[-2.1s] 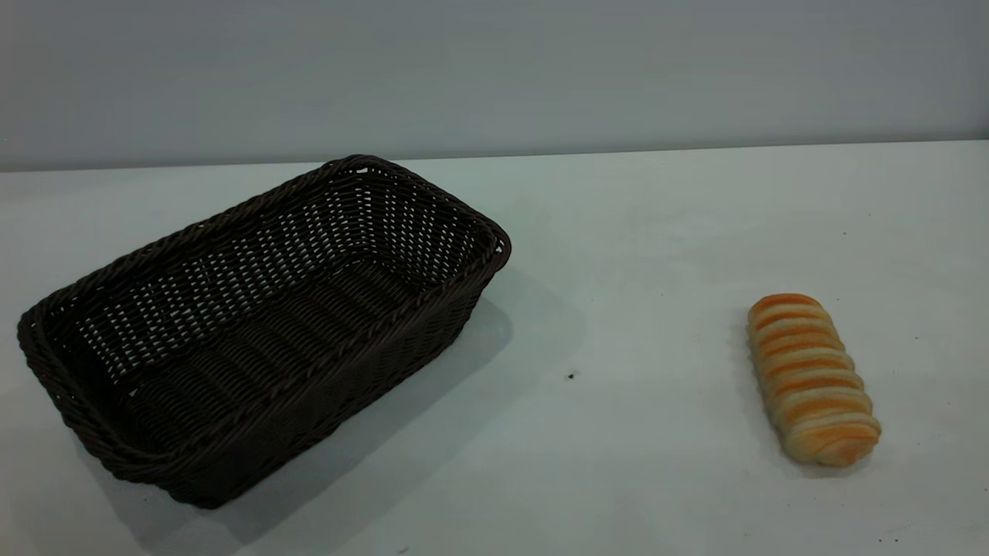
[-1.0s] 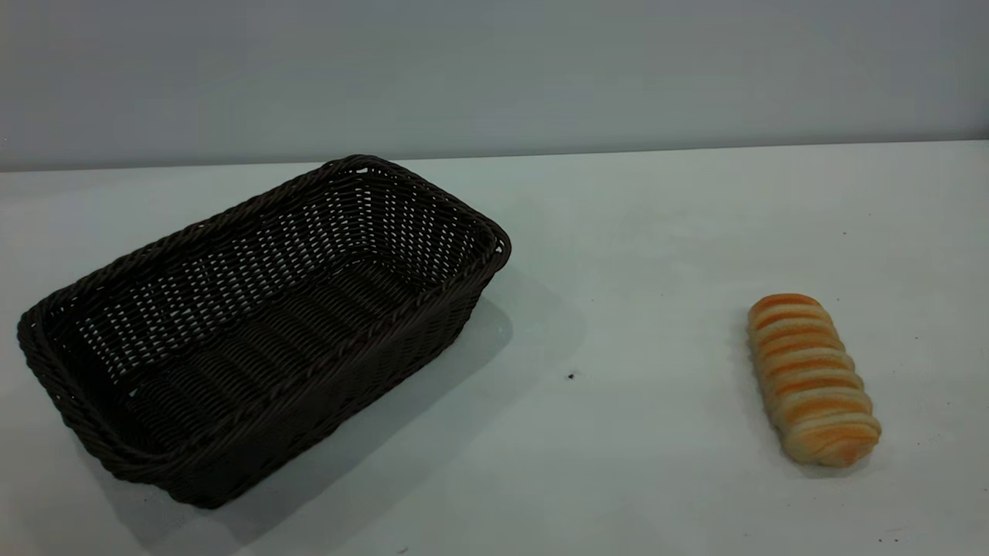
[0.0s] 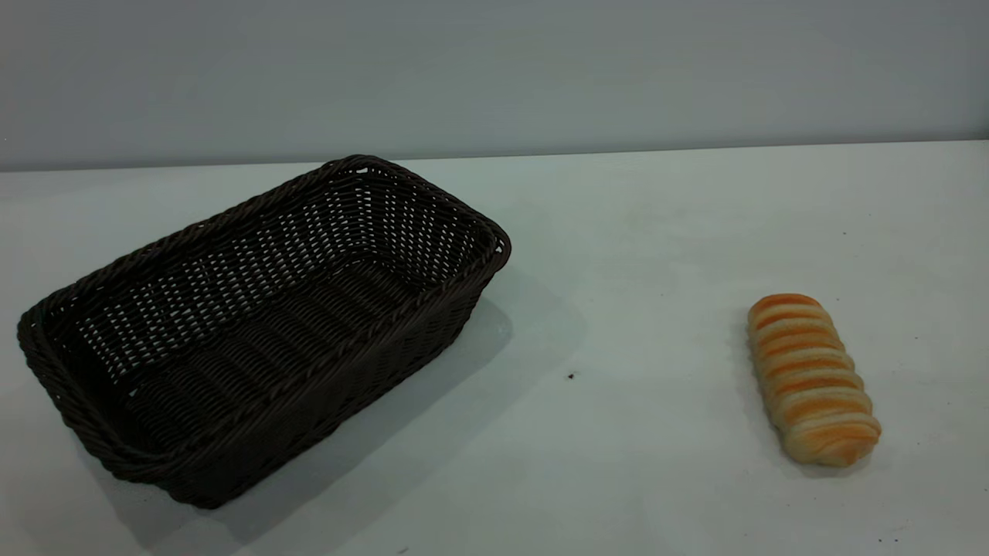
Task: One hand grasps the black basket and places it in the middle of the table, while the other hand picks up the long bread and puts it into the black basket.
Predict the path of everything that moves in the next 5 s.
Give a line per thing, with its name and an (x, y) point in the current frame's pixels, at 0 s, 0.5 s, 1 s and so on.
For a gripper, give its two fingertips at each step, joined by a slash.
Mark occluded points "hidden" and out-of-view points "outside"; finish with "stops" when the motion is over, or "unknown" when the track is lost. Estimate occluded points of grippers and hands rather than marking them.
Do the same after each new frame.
black wicker basket: (264, 329) (264, 329) (264, 329) (264, 329) (264, 329) (264, 329) (265, 329) (272, 327) (290, 322) (328, 276) (330, 259)
robot's left gripper: outside outside outside outside outside/(61, 353) (33, 406)/(114, 369) (82, 454)/(156, 418) (128, 465)/(170, 438) (141, 456)/(170, 436) (139, 320)/(160, 313) (157, 289)/(176, 285)

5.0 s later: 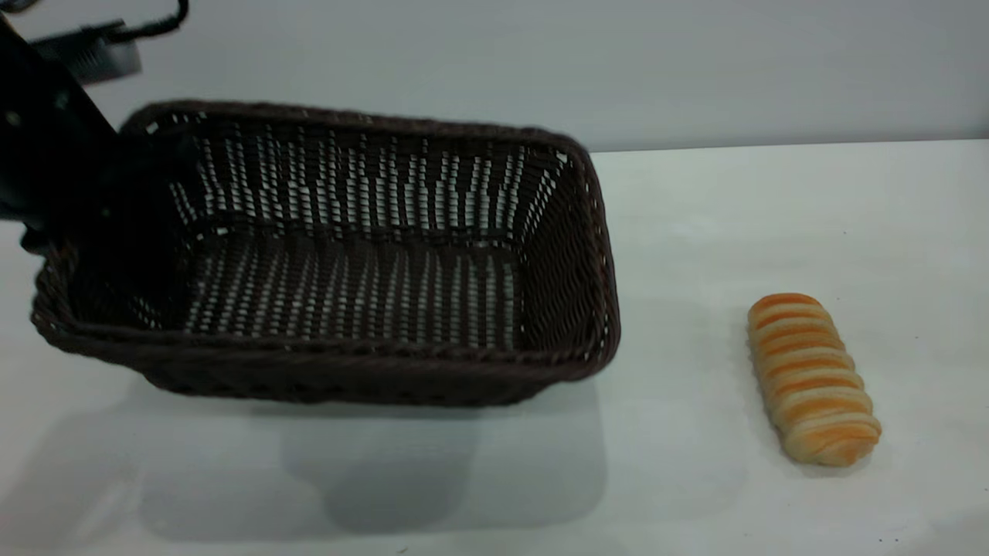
black wicker basket: (328, 255) (363, 307) (385, 337) (385, 346) (386, 360) stops
long ridged bread: (813, 380) (813, 380) (813, 380) (813, 380) (813, 380) (813, 380) (813, 380) (813, 380) (814, 380) (783, 379) (696, 376)
robot's left gripper: (153, 282)/(172, 279) (208, 362)/(226, 358) (221, 370)/(238, 366) (219, 377)/(237, 374) (195, 380)/(252, 372) (128, 277)/(191, 273) outside/(9, 158) outside outside outside outside
robot's right gripper: outside outside outside outside outside outside outside (900, 194)/(961, 195) (802, 327)/(853, 317) (820, 385)/(838, 381) (756, 208)/(759, 207)

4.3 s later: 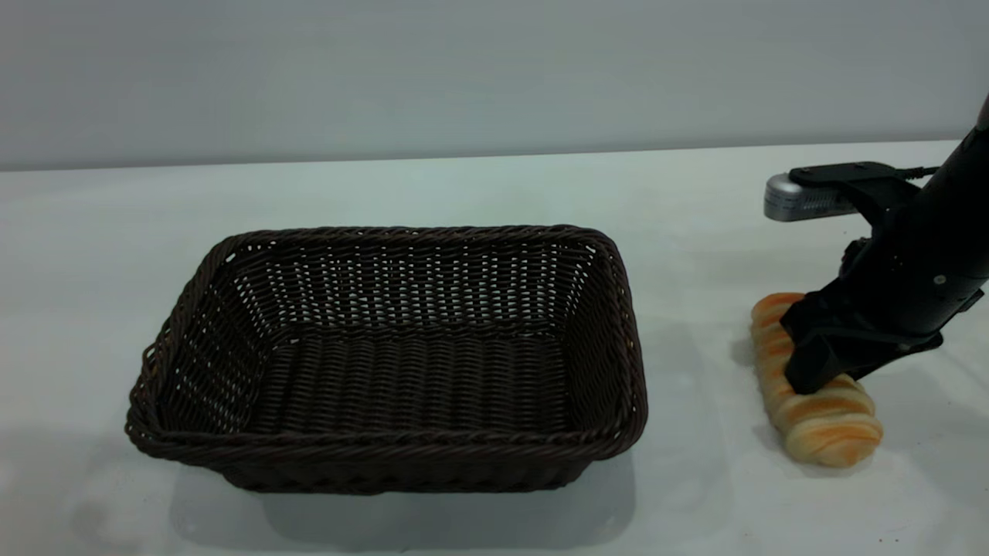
long ridged bread: (814, 380) (727, 377) (641, 375) (554, 372) (538, 384) (532, 389) stops
robot's right gripper: (814, 389)/(850, 380) (815, 277)/(818, 277) (562, 195)/(567, 194) (487, 274)/(523, 260) (736, 224)/(779, 216) outside outside outside outside outside outside

